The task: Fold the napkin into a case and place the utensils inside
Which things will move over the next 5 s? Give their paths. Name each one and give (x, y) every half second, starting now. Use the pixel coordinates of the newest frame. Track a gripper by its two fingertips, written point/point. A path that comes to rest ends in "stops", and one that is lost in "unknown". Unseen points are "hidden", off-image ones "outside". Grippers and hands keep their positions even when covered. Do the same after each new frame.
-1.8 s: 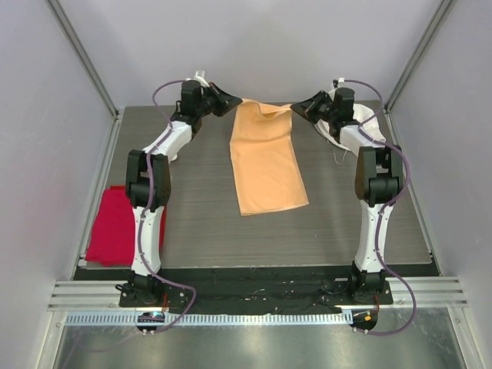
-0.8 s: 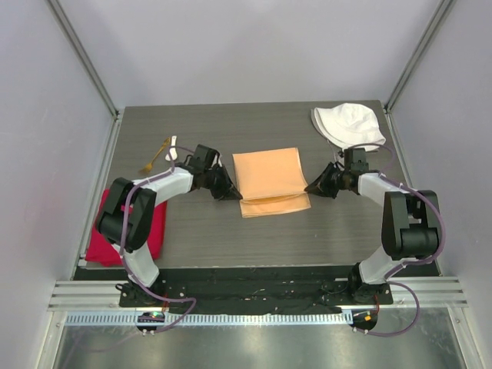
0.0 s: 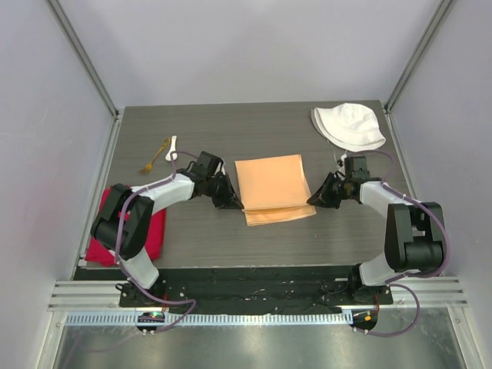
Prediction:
robot's left gripper: (243, 207)/(243, 207) (250, 178)/(250, 178) (244, 192)/(244, 192) (246, 209)/(246, 209) (248, 217)/(248, 217) (249, 220)/(249, 220) (249, 223)/(249, 223) (247, 223)/(248, 222) (250, 205)/(251, 205) (260, 220)/(260, 220) (255, 226)/(255, 226)
robot's right gripper: (309, 202)/(310, 202) (313, 164)/(313, 164) (314, 177)/(314, 178) (315, 194)/(315, 195) (315, 200)/(316, 200) (316, 201)/(316, 201) (315, 210)/(315, 210) stops

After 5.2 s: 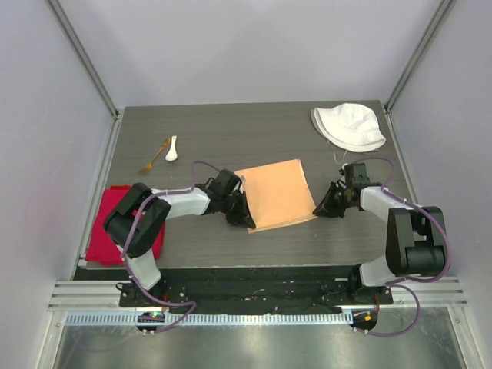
robot's left gripper: (254, 226)/(254, 226) (253, 228)/(253, 228) (253, 228)/(253, 228) (252, 230)/(252, 230) (263, 211)/(263, 211) (255, 230)/(255, 230) (254, 231)/(254, 231) (254, 231)/(254, 231) (254, 229)/(254, 229) (251, 226)/(251, 226) (245, 181)/(245, 181)
robot's right gripper: (315, 213)/(316, 213) (315, 199)/(324, 203) (302, 212)/(302, 213) (273, 204)/(275, 205) (275, 212)/(275, 212) (273, 205)/(275, 206) (249, 179)/(259, 185) (255, 168)/(262, 174) (267, 150)/(272, 157) (284, 139)/(295, 148) (261, 189)/(269, 194)

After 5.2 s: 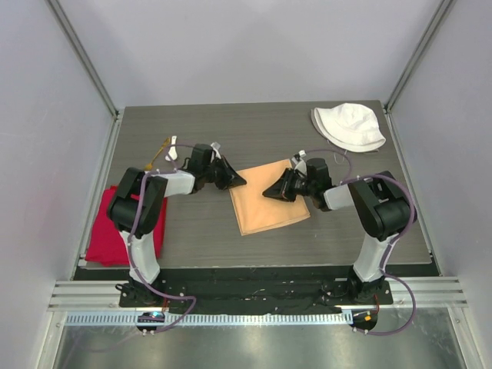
orange cloth napkin: (267, 198) (267, 198) (267, 197) (266, 193) (267, 193) (267, 194) (266, 195) (265, 197) (264, 199) (264, 206) (264, 211)
robot's left gripper: (245, 181)/(245, 181) (236, 172)/(236, 172) (223, 161)/(230, 153) (240, 170)/(240, 169) (220, 166)/(222, 164) (239, 174)/(239, 174) (234, 176)/(234, 176) (233, 176)/(233, 176) (233, 176)/(233, 176) (229, 176)/(231, 175) (231, 191)/(231, 191)
robot's right gripper: (263, 194)/(264, 195) (266, 205)/(266, 205) (264, 202)/(266, 205) (260, 195)/(265, 200) (259, 194)/(266, 200) (239, 178)/(246, 182) (224, 195)/(231, 200) (225, 214)/(232, 216) (228, 231)/(235, 233) (228, 243)/(237, 243) (226, 219)/(236, 221)

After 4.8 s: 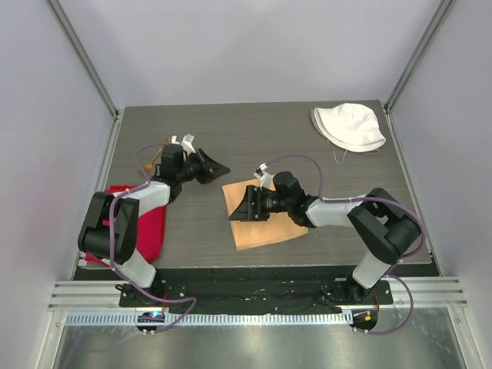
robot's left gripper: (229, 171)/(229, 170) (232, 196)/(232, 196) (228, 187)/(228, 187) (225, 177)/(225, 177) (224, 167)/(224, 166) (248, 212)/(248, 212) (245, 233)/(245, 233) (243, 231)/(244, 231) (248, 215)/(254, 214) (255, 222)/(260, 223) (255, 223)/(261, 224)
robot's right gripper: (230, 219)/(240, 220) (220, 231)/(230, 232) (223, 241)/(230, 242) (224, 251)/(233, 250) (246, 200)/(258, 201) (247, 179)/(255, 183) (254, 173)/(262, 179) (271, 160)/(280, 166) (298, 197)/(312, 204) (301, 231)/(307, 233) (300, 231)/(303, 232)

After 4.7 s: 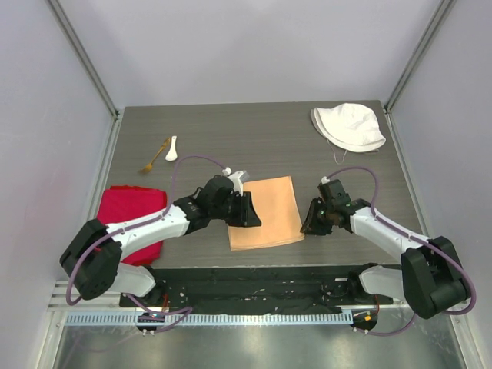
robot's left gripper: (255, 223)/(261, 223) (255, 224)/(261, 224) (256, 225)/(261, 226) (266, 225)/(275, 229) (278, 224)/(289, 230) (283, 223)/(285, 223) (248, 200)/(248, 200) (238, 200)/(238, 200) (235, 195)/(235, 195) stops
robot's right gripper: (301, 231)/(305, 232) (300, 232)/(303, 233) (301, 235)/(304, 236) (299, 229)/(299, 229) (292, 223)/(292, 223) (287, 216)/(290, 218) (291, 218)/(296, 220) (282, 212)/(286, 214) (271, 190)/(277, 193) (267, 181)/(274, 183) (266, 182)/(273, 185)

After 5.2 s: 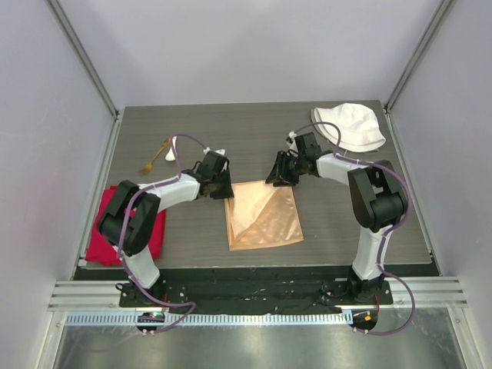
orange cloth napkin: (262, 214) (262, 214) (262, 214) (262, 214) (260, 213) (259, 212) (259, 212) (259, 213) (257, 216) (255, 219) (249, 231)
robot's left gripper: (230, 195)/(233, 195) (239, 193)/(240, 193) (246, 219)/(246, 219) (237, 218)/(238, 217) (236, 209)/(236, 209) (235, 226)/(235, 226) (234, 236)/(234, 236) (233, 242)/(233, 242) (231, 246)/(231, 246) (228, 250)/(228, 250) (219, 259)/(222, 258)
robot's right gripper: (266, 183)/(273, 185) (263, 182)/(270, 185) (237, 187)/(242, 188) (229, 192)/(231, 193) (225, 190)/(227, 191) (224, 189)/(225, 190) stops

